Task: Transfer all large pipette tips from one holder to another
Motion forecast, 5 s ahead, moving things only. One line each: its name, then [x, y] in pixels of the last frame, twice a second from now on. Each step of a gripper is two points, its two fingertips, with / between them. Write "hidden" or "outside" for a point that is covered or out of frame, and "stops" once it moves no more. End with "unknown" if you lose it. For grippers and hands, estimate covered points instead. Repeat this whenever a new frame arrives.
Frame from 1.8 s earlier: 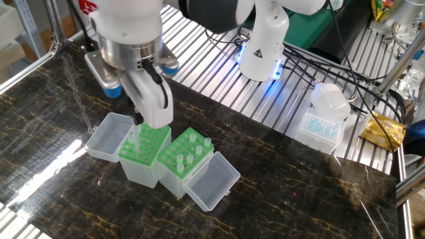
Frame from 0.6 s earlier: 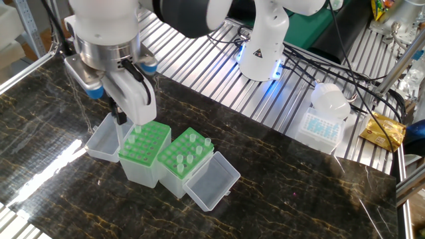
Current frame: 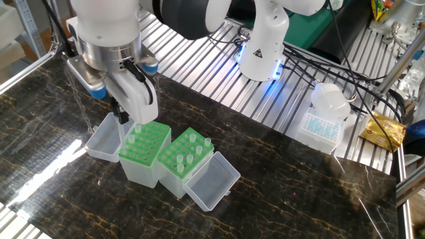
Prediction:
large clear pipette tip: [122, 133] [120, 135] [126, 140] [126, 141] [130, 163] stops
gripper: [121, 119]/[123, 121] [120, 119]/[121, 121] [126, 123]/[128, 125] [127, 124]/[129, 126] [127, 124]/[129, 126] [127, 124]/[129, 126] [118, 114]/[140, 138] [134, 110]/[151, 136] [158, 104]/[168, 132] [168, 103]/[174, 132] [184, 105]/[186, 134]

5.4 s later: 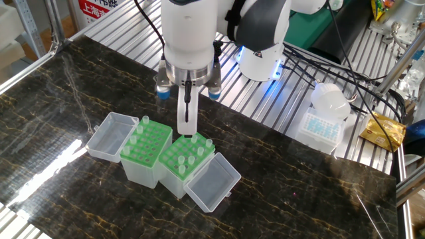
gripper: [190, 106]/[189, 134] [195, 112]/[191, 139] [198, 118]/[191, 145] [198, 118]/[191, 145] [198, 118]/[191, 145] [197, 119]/[191, 143] [195, 134]/[195, 134] [195, 134]/[195, 134] [195, 134]/[195, 134] [196, 133]/[195, 136] [201, 124]/[191, 148]

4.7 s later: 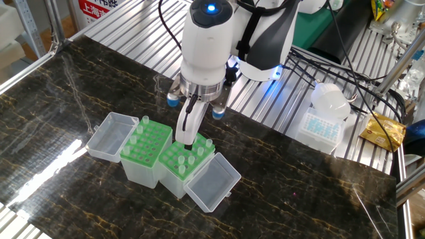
gripper: [200, 123]/[191, 147] [202, 125]/[191, 149] [201, 126]/[191, 150] [201, 127]/[191, 151] [201, 126]/[191, 151] [201, 126]/[191, 151] [201, 126]/[191, 151] [201, 126]/[191, 151] [197, 136]/[196, 138] [198, 133]/[197, 135] [198, 128]/[198, 130]

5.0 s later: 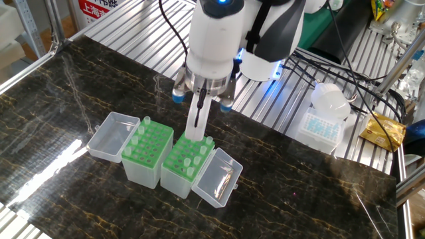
large clear pipette tip: [193, 149] [192, 137] [195, 130] [196, 125] [195, 122] [191, 119] [187, 118] [179, 121] [175, 118] [169, 115] [163, 112]
gripper: [198, 130]/[198, 132] [198, 120]/[198, 122] [199, 113]/[199, 115] [201, 108]/[202, 110] [199, 105]/[199, 107] [195, 100]/[196, 102] [192, 99]/[192, 101] [182, 102]/[183, 104] [179, 101]/[180, 103] [167, 98]/[169, 100] [161, 92]/[163, 93]

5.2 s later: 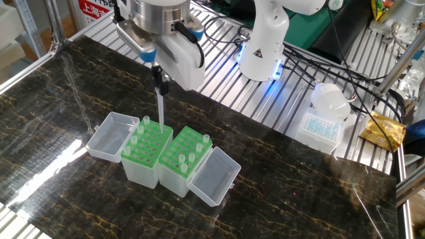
large clear pipette tip: [161, 110] [152, 102] [147, 98] [148, 100] [148, 103] [148, 104] [149, 106] [149, 109] [150, 112] [150, 116] [149, 120]
gripper: [161, 90]/[163, 92] [149, 80]/[151, 82] [146, 77]/[148, 79] [147, 81]/[149, 83] [149, 83]/[151, 84] [149, 84]/[151, 86] [148, 88]/[150, 89] [149, 90]/[150, 92] [149, 92]/[151, 93] [151, 97]/[153, 98] [150, 100]/[152, 102]

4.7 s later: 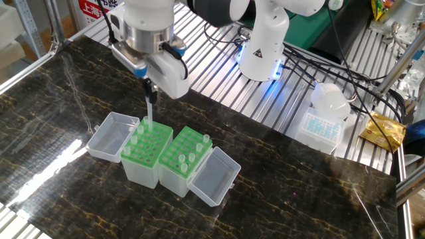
large clear pipette tip: [150, 119] [149, 120] [150, 129] [152, 137] [152, 141] stops
gripper: [151, 99]/[153, 101] [150, 100]/[152, 102] [151, 100]/[152, 102] [151, 100]/[152, 102] [151, 100]/[152, 102] [143, 90]/[164, 111] [154, 88]/[169, 112] [166, 89]/[174, 115] [178, 94]/[180, 121] [184, 98]/[183, 125] [192, 106]/[186, 134]

